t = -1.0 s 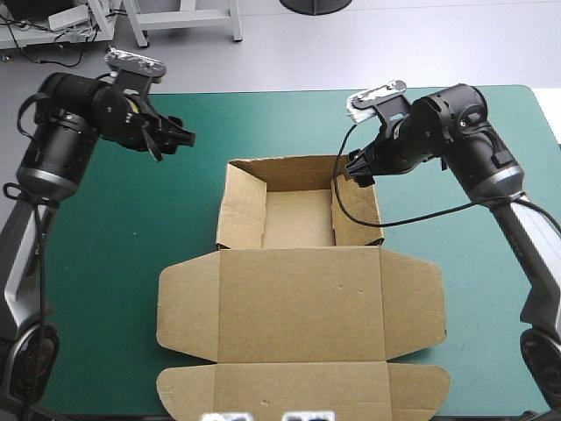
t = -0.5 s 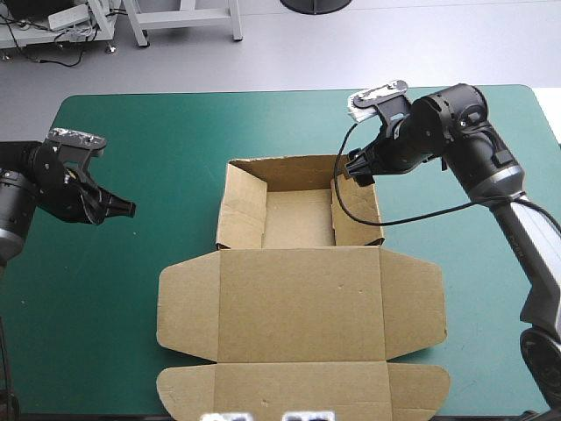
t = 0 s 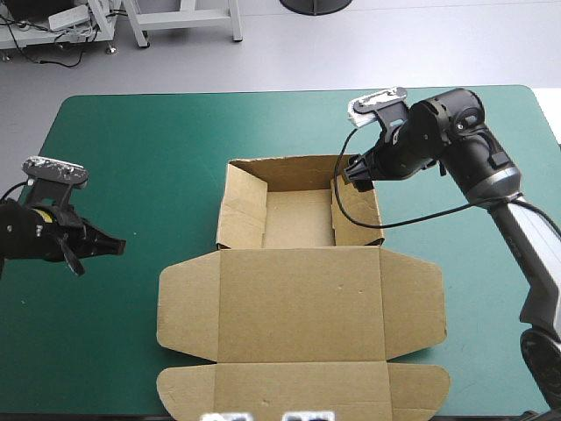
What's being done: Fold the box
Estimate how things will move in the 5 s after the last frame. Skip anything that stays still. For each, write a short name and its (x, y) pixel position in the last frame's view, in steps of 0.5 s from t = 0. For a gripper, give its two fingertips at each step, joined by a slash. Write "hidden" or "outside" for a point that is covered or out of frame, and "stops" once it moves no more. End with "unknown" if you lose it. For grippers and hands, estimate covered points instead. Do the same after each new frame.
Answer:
open brown cardboard box: (302, 291) (302, 291) (313, 293) (372, 268) (435, 246) (462, 242) stops
left gripper: (124, 242)/(122, 253) (131, 302)/(129, 315) (131, 310)/(128, 323) (130, 311)/(127, 324) (130, 310)/(127, 324) (130, 311)/(127, 324) (130, 312)/(128, 325) (130, 313)/(128, 326) (133, 310)/(130, 323) (137, 306)/(135, 320) (143, 305)/(140, 319)
right gripper: (347, 170)/(357, 188) (340, 196)/(350, 213) (345, 203)/(356, 213) (401, 174)/(412, 180) (472, 157)/(483, 164) (497, 151)/(508, 159) (477, 125)/(487, 136) (457, 98)/(467, 113) (443, 175)/(449, 189) (437, 283)/(440, 294) (444, 321)/(448, 333)

